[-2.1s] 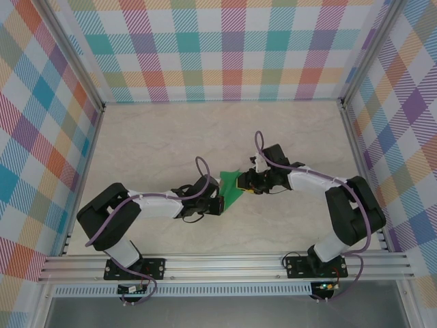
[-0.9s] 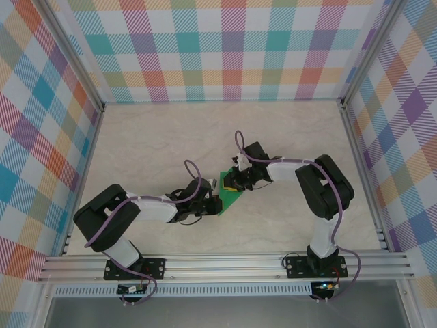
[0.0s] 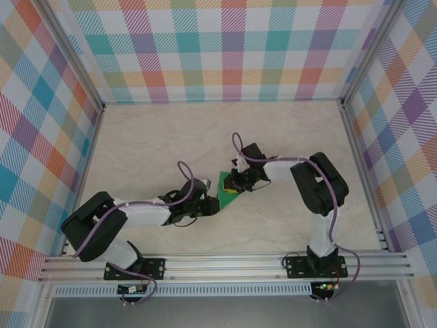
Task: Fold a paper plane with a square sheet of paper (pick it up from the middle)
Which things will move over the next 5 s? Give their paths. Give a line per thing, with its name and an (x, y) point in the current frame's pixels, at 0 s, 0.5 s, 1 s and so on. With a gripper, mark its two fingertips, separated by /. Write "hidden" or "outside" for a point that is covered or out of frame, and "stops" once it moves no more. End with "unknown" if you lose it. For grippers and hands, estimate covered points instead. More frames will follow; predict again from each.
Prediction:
robot's left gripper: (213, 206)/(218, 205) (208, 200)/(214, 199) (213, 201)/(218, 199) (209, 195)/(216, 192) (216, 198)/(221, 197) (220, 198)/(220, 198) (220, 198)/(220, 198) (220, 198)/(223, 197) (221, 198)/(222, 198) (224, 201)/(224, 201) (224, 202)/(225, 201)

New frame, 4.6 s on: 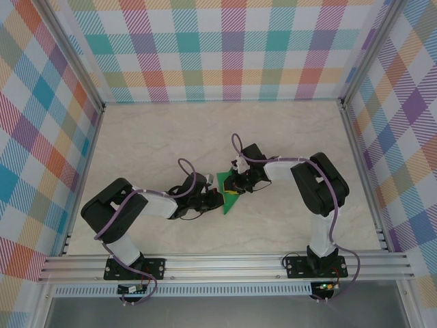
robot's left gripper: (224, 201)/(224, 201) (224, 202)/(225, 201) (225, 201)/(225, 201) (225, 203)/(227, 202) (227, 206)/(228, 206) (218, 207)/(224, 205) (222, 196)/(225, 195) (226, 197)/(229, 196) (229, 200)/(232, 199) (233, 204)/(236, 203) (235, 209)/(238, 208)

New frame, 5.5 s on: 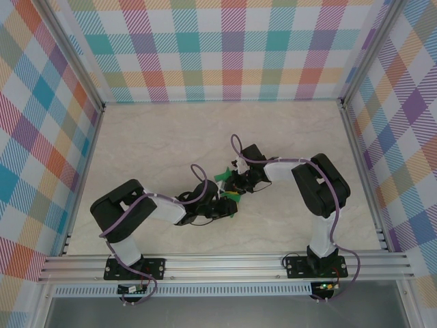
robot's left gripper: (235, 211)/(238, 210) (236, 217)/(239, 216) (226, 201)/(229, 201) (216, 185)/(218, 184) (223, 180)/(225, 179) (224, 181)/(225, 180) (226, 180)/(226, 180) (226, 180)/(227, 180) stops
robot's right gripper: (225, 191)/(227, 192) (225, 191)/(227, 192) (225, 191)/(227, 192) (226, 191)/(227, 192) (226, 192)/(228, 192) (226, 189)/(229, 190) (229, 200)/(231, 201) (227, 199)/(230, 200) (228, 205)/(231, 206) (229, 213)/(232, 214) (239, 197)/(245, 198)

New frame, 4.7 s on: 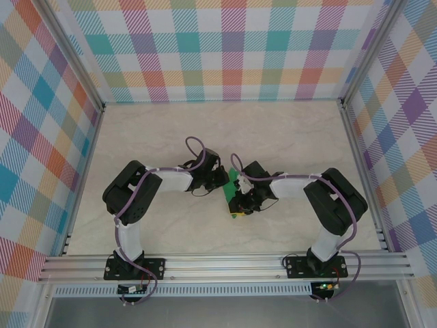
robot's left gripper: (227, 181)/(228, 180) (226, 176)/(231, 173) (228, 184)/(232, 183) (231, 192)/(231, 192) (230, 193)/(230, 193) (230, 191)/(230, 191) (237, 198)/(238, 198) (234, 204)/(234, 204) stops
robot's right gripper: (229, 213)/(232, 214) (252, 194)/(259, 196) (245, 193)/(248, 196) (237, 190)/(239, 191) (232, 187)/(234, 188) (231, 189)/(232, 190) (231, 189)/(232, 190) (230, 189)/(232, 190) (230, 186)/(232, 187) (229, 177)/(231, 177) (229, 176)/(231, 177)

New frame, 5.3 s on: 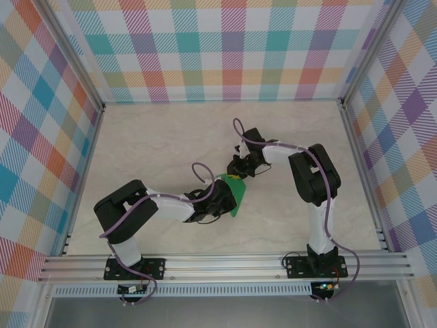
robot's left gripper: (233, 204)/(233, 204) (233, 203)/(233, 203) (233, 203)/(233, 203) (233, 204)/(233, 204) (232, 204)/(232, 204) (226, 204)/(228, 203) (213, 190)/(218, 189) stops
robot's right gripper: (228, 175)/(230, 176) (227, 173)/(229, 174) (227, 167)/(229, 168) (227, 166)/(229, 167) (227, 162)/(229, 163) (239, 161)/(244, 164) (239, 186)/(246, 190) (235, 186)/(242, 190) (238, 187)/(247, 190) (238, 187)/(247, 190) (234, 189)/(242, 192)

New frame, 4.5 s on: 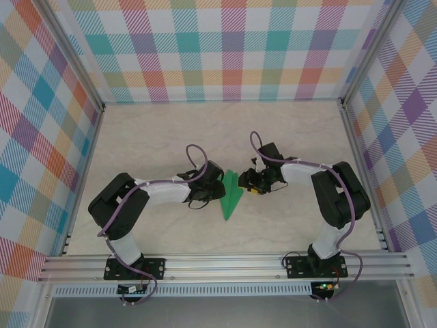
green paper plane: (229, 191) (229, 191) (229, 191) (227, 190) (234, 186) (248, 194) (249, 198) (245, 200) (242, 202) (236, 201) (229, 199)
robot's left gripper: (215, 193)/(221, 191) (215, 193)/(221, 191) (215, 193)/(220, 192) (215, 193)/(219, 192) (207, 192)/(212, 190) (164, 192)/(177, 190) (149, 197)/(169, 196) (142, 198)/(168, 195) (123, 198)/(150, 191) (119, 199)/(146, 190) (133, 202)/(159, 195)
robot's right gripper: (238, 187)/(247, 190) (234, 189)/(242, 192) (230, 188)/(237, 191) (225, 192)/(229, 194) (230, 192)/(231, 192) (247, 196)/(248, 197) (249, 205)/(251, 205) (244, 193)/(245, 192) (239, 203)/(243, 201) (213, 205)/(229, 200) (220, 193)/(245, 189)

